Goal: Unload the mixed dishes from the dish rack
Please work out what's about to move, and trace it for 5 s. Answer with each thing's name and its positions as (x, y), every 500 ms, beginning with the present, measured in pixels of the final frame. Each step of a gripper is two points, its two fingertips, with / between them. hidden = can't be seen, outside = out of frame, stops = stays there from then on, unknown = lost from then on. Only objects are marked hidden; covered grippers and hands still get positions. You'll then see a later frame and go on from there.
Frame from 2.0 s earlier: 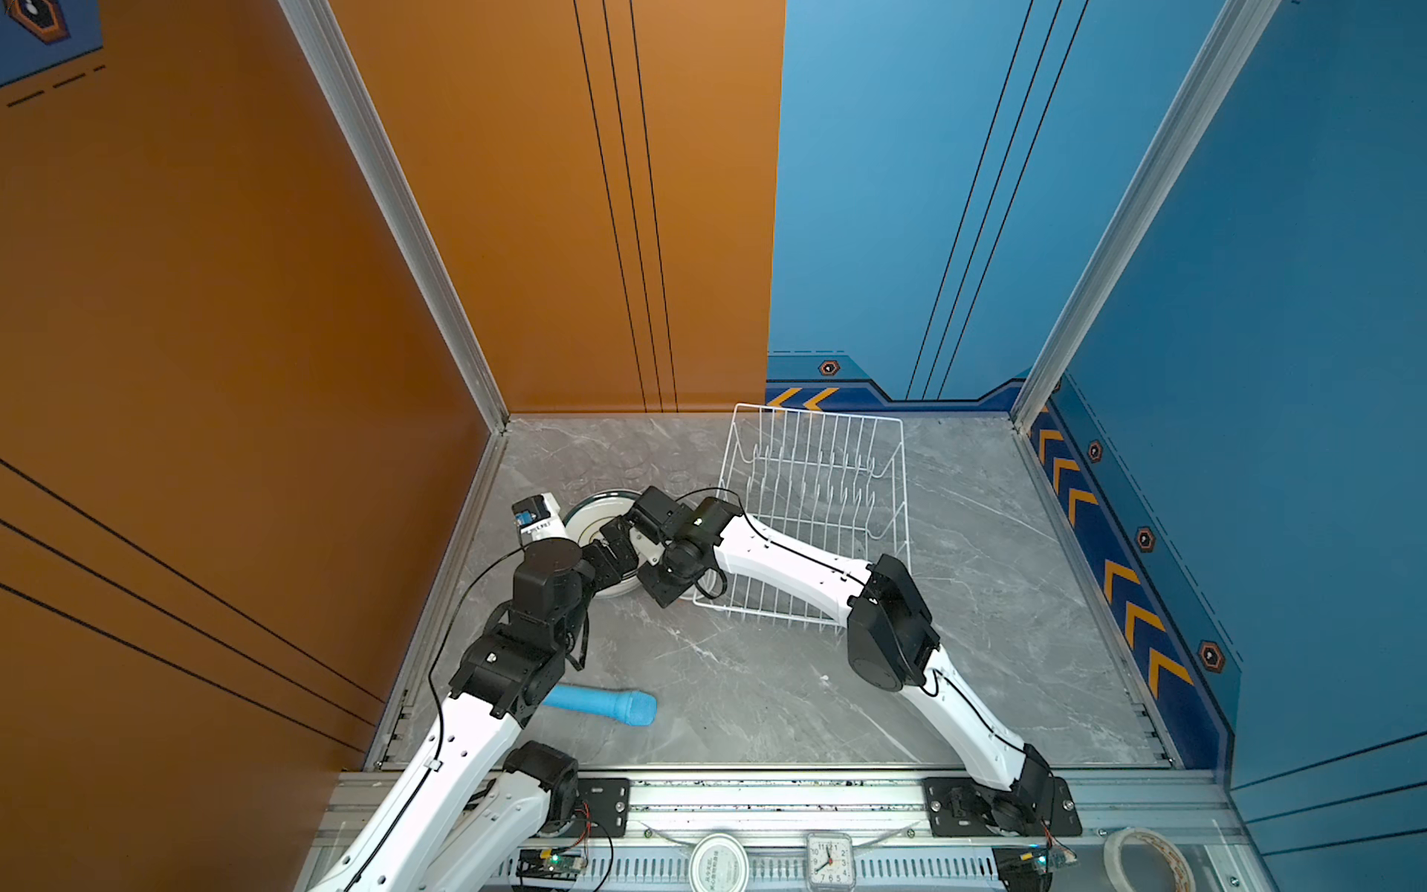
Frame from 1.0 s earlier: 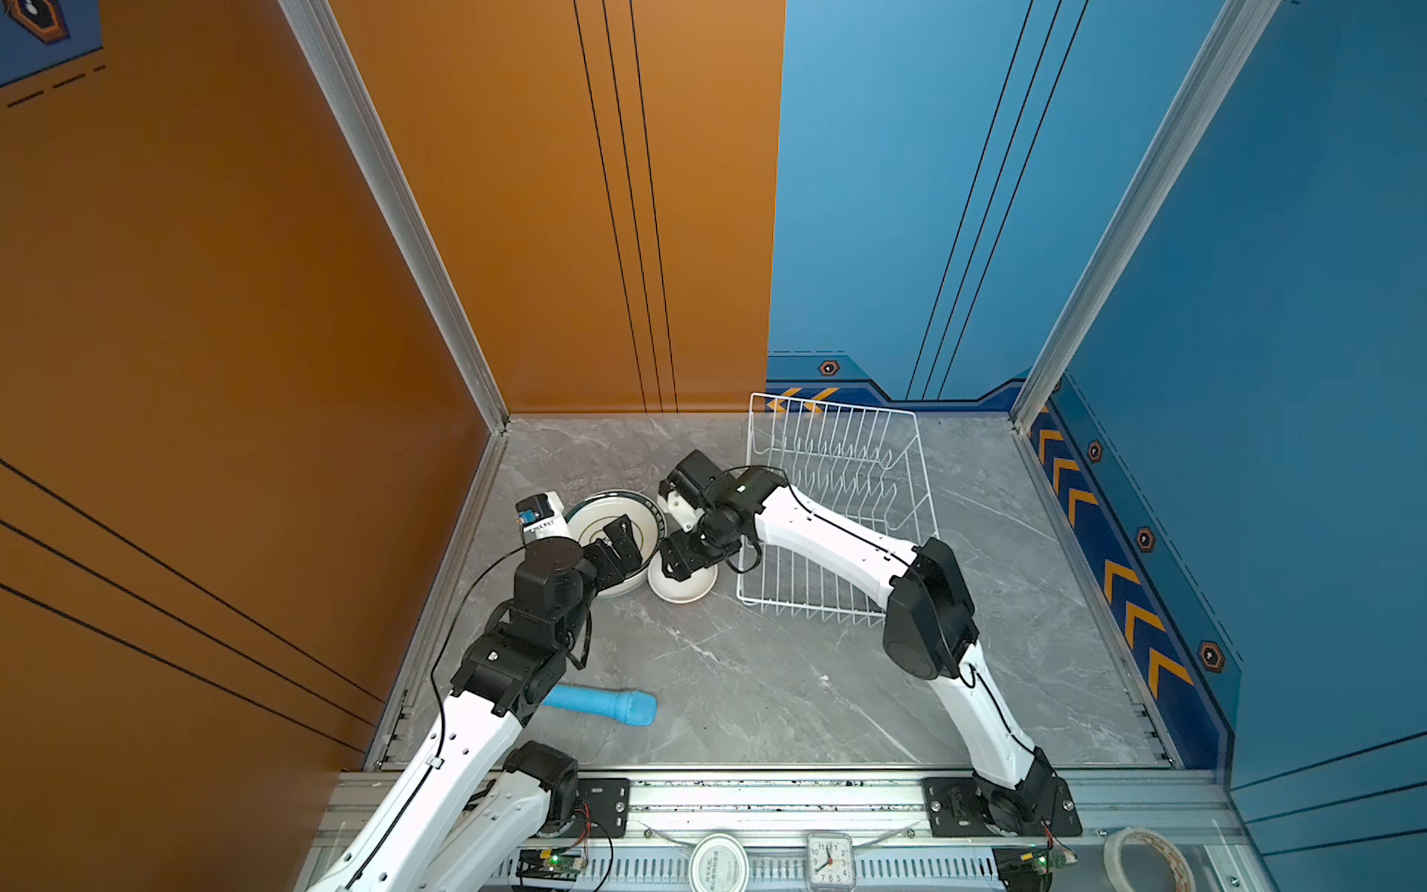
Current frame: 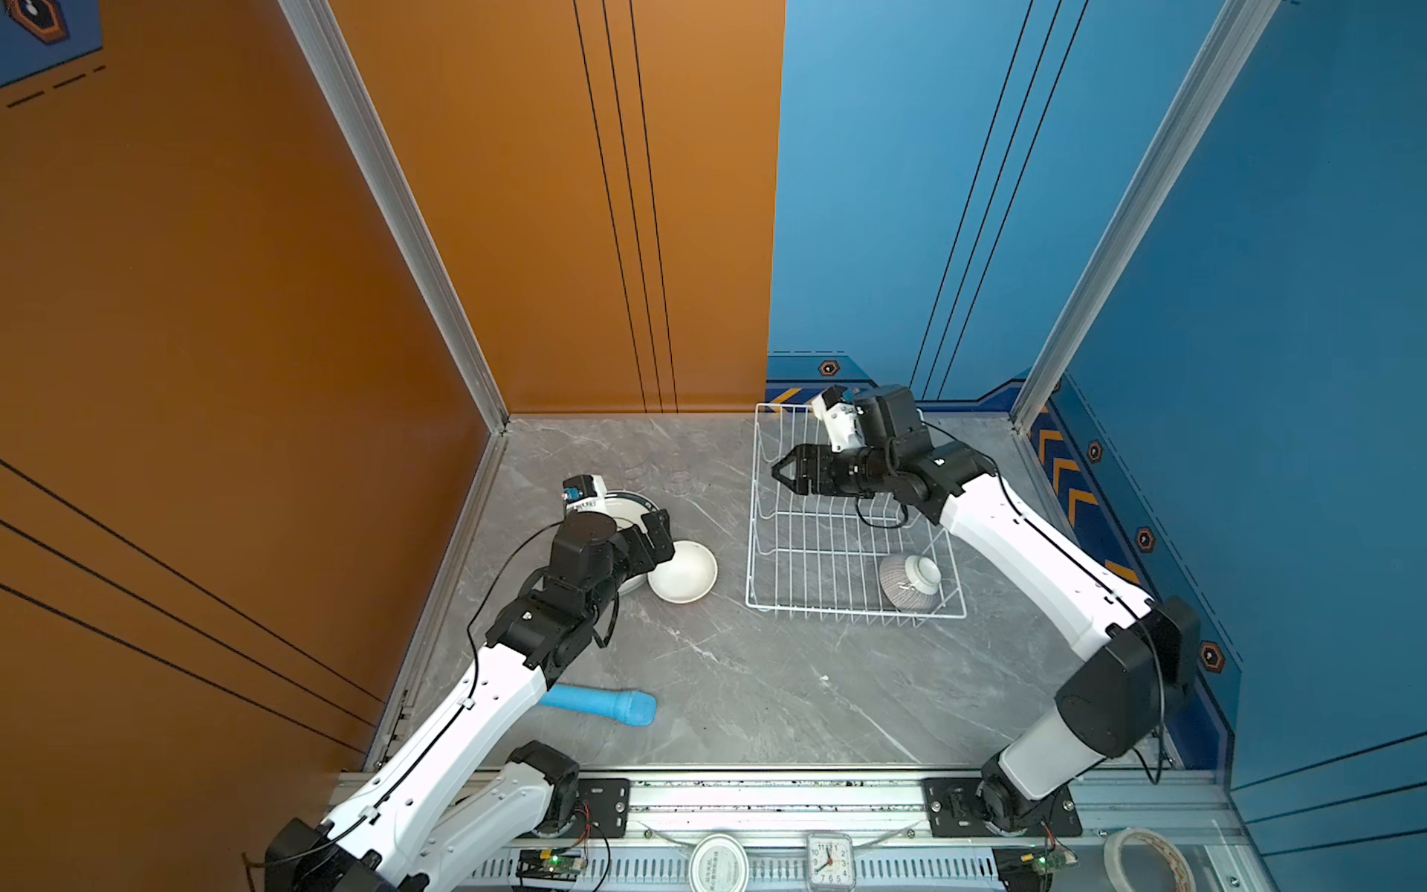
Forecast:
robot's left gripper: (613, 531)/(667, 514) (705, 511)/(758, 507) (809, 524)/(855, 523) (861, 554)/(899, 551) (872, 568)/(903, 561) (882, 569)/(909, 560) (880, 572)/(908, 563) (883, 575)/(906, 566) (891, 575)/(911, 566) (908, 562)/(920, 555) (927, 552)/(931, 550)
robot's right gripper: (773, 472)/(807, 475) (870, 503)/(904, 516) (915, 526)/(948, 545) (943, 531)/(973, 557) (938, 534)/(966, 561) (932, 538)/(960, 565) stops

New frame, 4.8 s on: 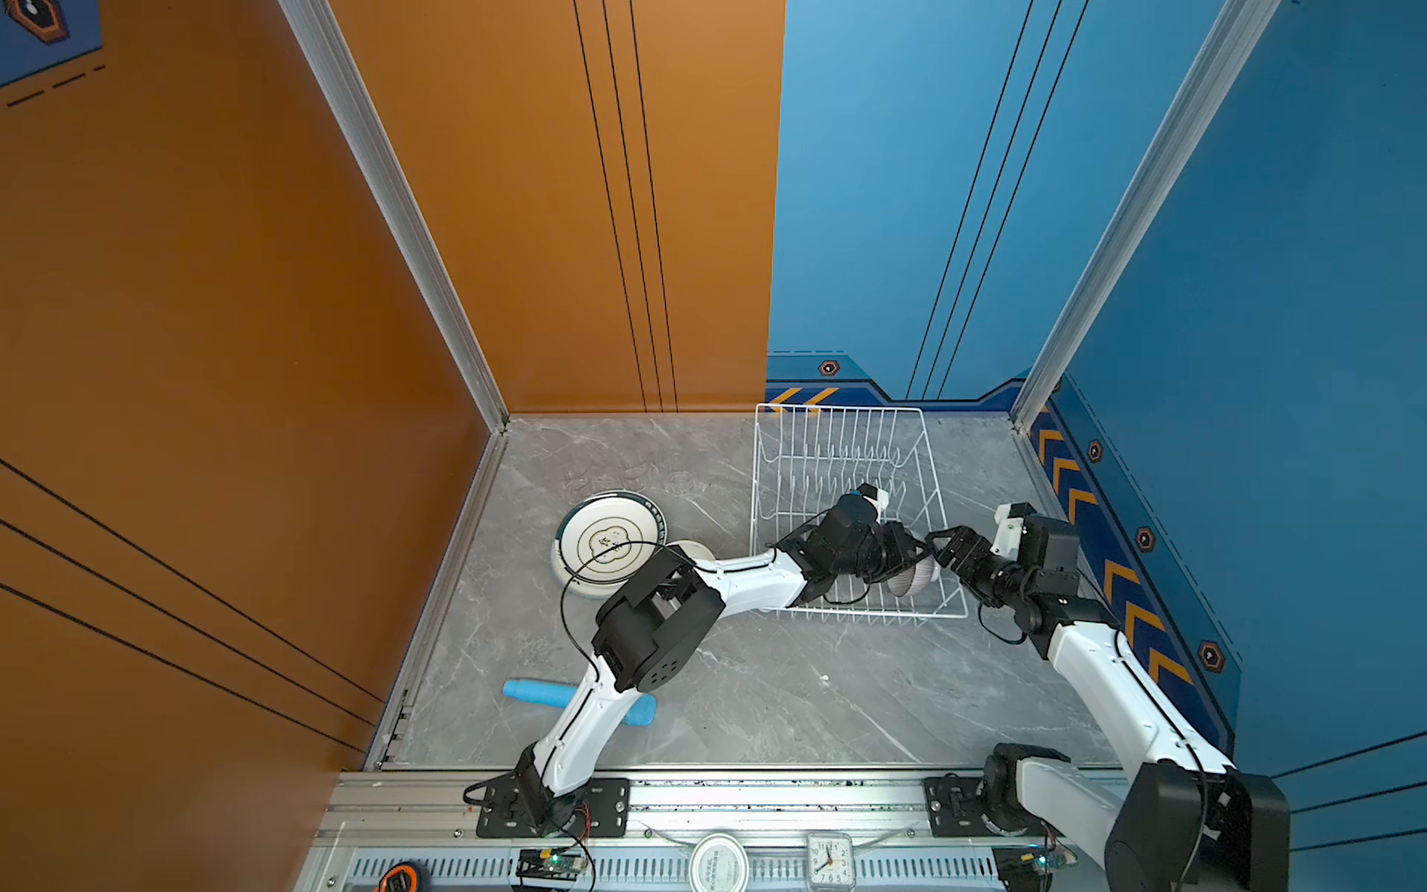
pink patterned bowl: (910, 571) (907, 569) (870, 537) (803, 493) hidden (685, 557) (680, 571) stops
robot's left gripper: (928, 551)/(931, 549) (927, 552)/(929, 551) (888, 523)/(891, 523) (824, 495)/(826, 495) (709, 511)/(712, 511) (705, 552)/(708, 552) (695, 559)/(713, 559) (673, 543)/(722, 544) (619, 526)/(676, 518) (543, 534)/(601, 519) (533, 538)/(590, 527)
robot's right gripper: (927, 537)/(955, 564) (927, 537)/(954, 564) (925, 536)/(952, 563) (910, 541)/(938, 566) (910, 540)/(939, 565) (911, 539)/(940, 564) (912, 538)/(943, 561) (924, 521)/(956, 544) (968, 507)/(1005, 533) (988, 516)/(1031, 540) (965, 522)/(1012, 539)

